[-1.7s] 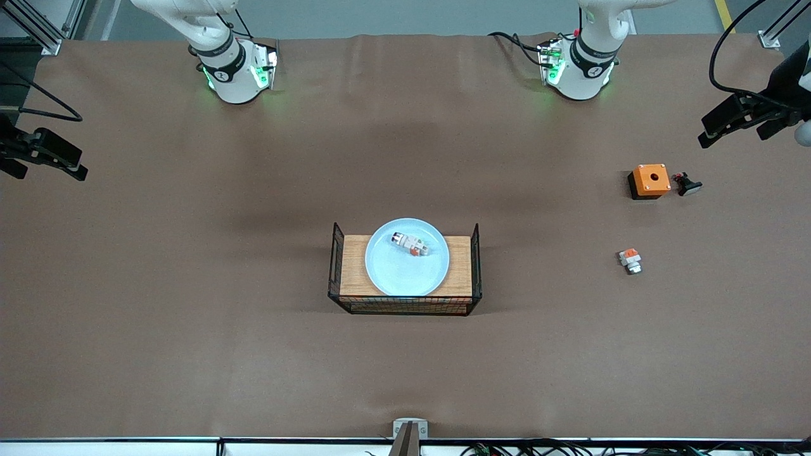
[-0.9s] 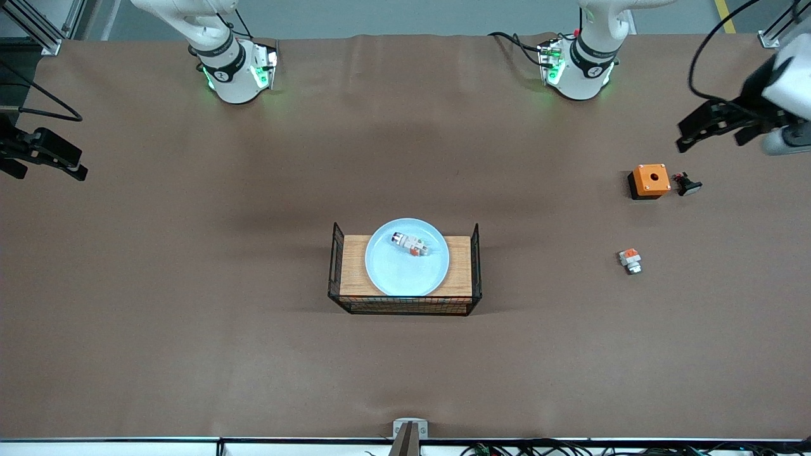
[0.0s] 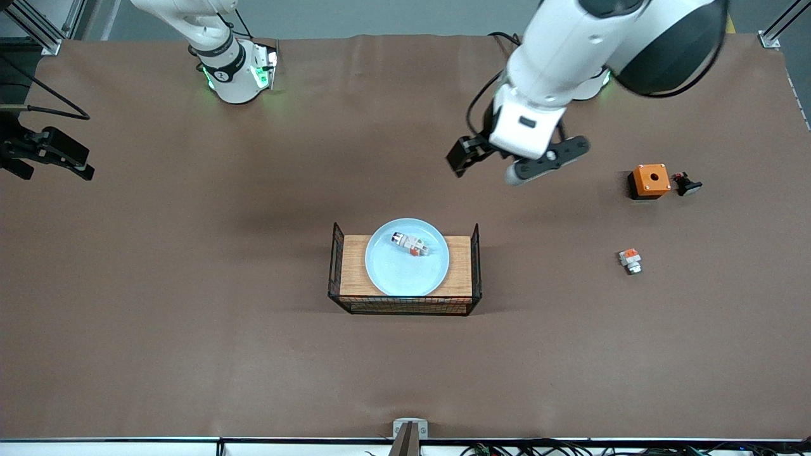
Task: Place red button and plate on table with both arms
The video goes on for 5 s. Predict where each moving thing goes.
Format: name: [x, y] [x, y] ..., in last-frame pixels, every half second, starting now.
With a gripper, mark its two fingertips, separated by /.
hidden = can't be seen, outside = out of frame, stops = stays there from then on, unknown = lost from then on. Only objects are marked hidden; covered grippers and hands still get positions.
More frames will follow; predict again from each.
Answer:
red button with white body: [409, 243] [409, 243] [409, 243] [409, 243] [409, 243] [409, 244] [409, 244] [446, 246] [512, 248] [600, 252] [635, 255]
robot's left gripper: [457, 173]/[498, 156] [419, 242]/[452, 219] [396, 270]/[425, 248] [407, 259]/[434, 234] [402, 263]/[428, 238] [401, 262]/[423, 241] [405, 257]/[414, 248] [437, 255]/[448, 245] [506, 263]/[519, 253] [596, 266]/[611, 259] [636, 268]/[652, 263]
robot's right gripper: [35, 175]/[91, 175] [90, 175]/[144, 175] [158, 176]/[205, 185] [223, 164]/[261, 187] [253, 166]/[288, 192] [255, 168]/[289, 195] [257, 170]/[291, 196] [289, 166]/[320, 194] [366, 168]/[384, 202] [382, 191]/[392, 226] [388, 200]/[397, 235]

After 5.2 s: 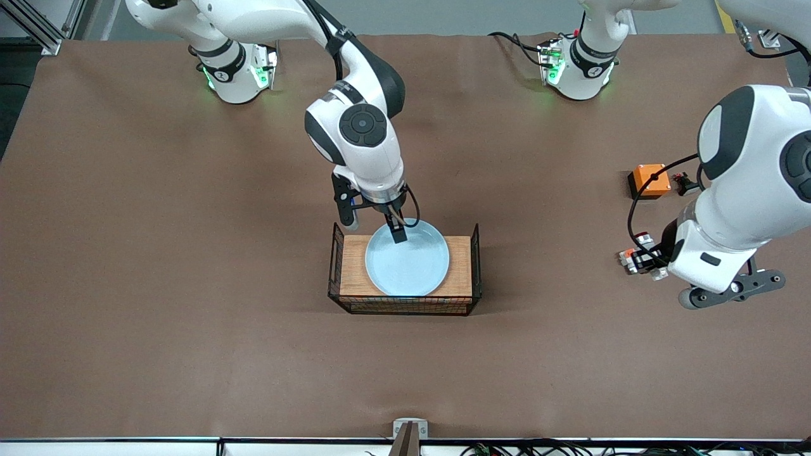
light blue plate: [407, 257] [407, 257] [407, 257] [407, 257] [409, 258] [412, 258] [412, 258] [403, 238] [362, 216] [283, 209] [216, 225]
red button with white body: [651, 256] [660, 257] [673, 258] [679, 258] [682, 258] [681, 258] [677, 258] [673, 257] [667, 255] [657, 251] [653, 244]
robot's left gripper: [641, 269]/[658, 264] [650, 269]/[667, 265] [662, 270]/[679, 266] [668, 269]/[685, 266] [672, 270]/[690, 266] [668, 269]/[685, 265] [665, 269]/[683, 265] [662, 268]/[679, 265] [661, 268]/[678, 265] [652, 266]/[670, 263] [638, 253]/[656, 250]
robot's right gripper: [391, 203]/[400, 236] [393, 212]/[401, 239] [393, 217]/[400, 239] [394, 220]/[400, 237] [397, 225]/[399, 232] [399, 227]/[400, 229] [400, 226]/[400, 227] [395, 212]/[395, 213] [358, 156]/[359, 157] [256, 151]/[256, 152] [166, 203]/[168, 204]

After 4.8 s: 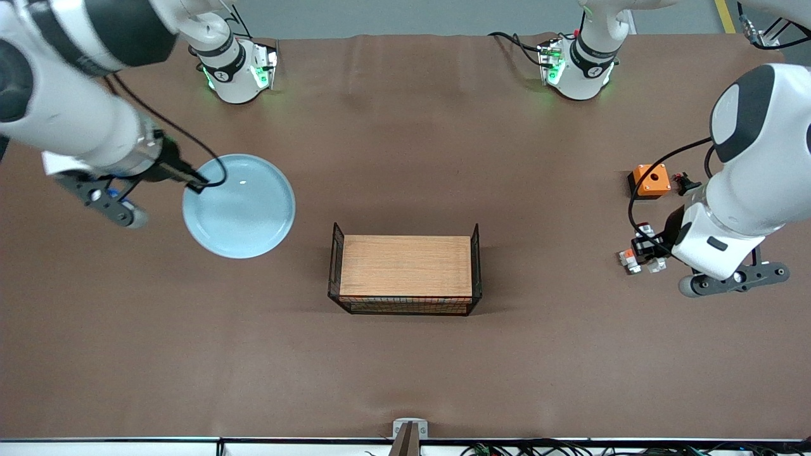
light blue plate: [238, 205] [188, 250] [182, 266] [187, 273] [189, 277] stops
red button with white body: [651, 248] [654, 238] [673, 249] [686, 265] [672, 273] [659, 277] stops
robot's left gripper: [639, 261]/[657, 257] [640, 249]/[657, 246] [670, 252]/[686, 249] [673, 274]/[686, 271] [666, 284]/[677, 281] [656, 292]/[682, 287] [694, 288]/[738, 281] [732, 241]/[784, 232] [734, 196]/[791, 188] [719, 157]/[778, 151] [709, 147]/[767, 141]
robot's right gripper: [201, 176]/[202, 177] [139, 239]/[140, 239] [140, 264]/[141, 264] [149, 273]/[150, 273] [155, 277]/[155, 277] [154, 279]/[161, 279] [109, 266]/[143, 264] [103, 224]/[147, 223] [85, 196]/[133, 196] [71, 188]/[121, 188] [56, 184]/[108, 184]

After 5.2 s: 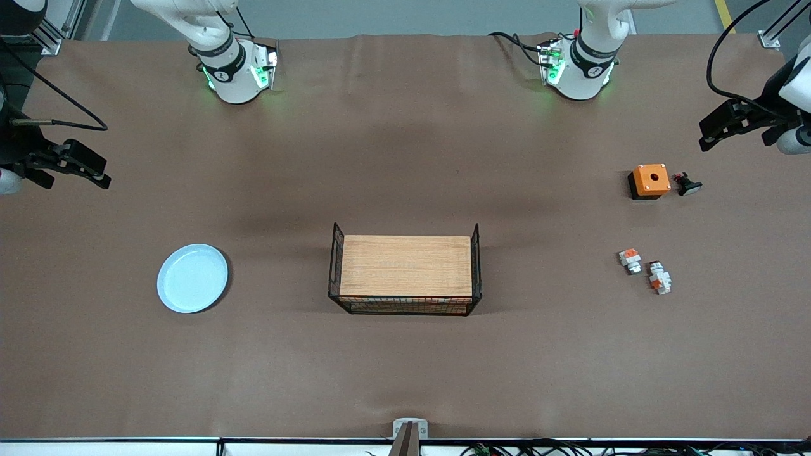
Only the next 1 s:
robot's left gripper: [703, 147]/[761, 142] [690, 140]/[747, 136] [687, 138]/[744, 135]
robot's right gripper: [54, 184]/[106, 184] [32, 183]/[86, 185] [29, 183]/[83, 185]

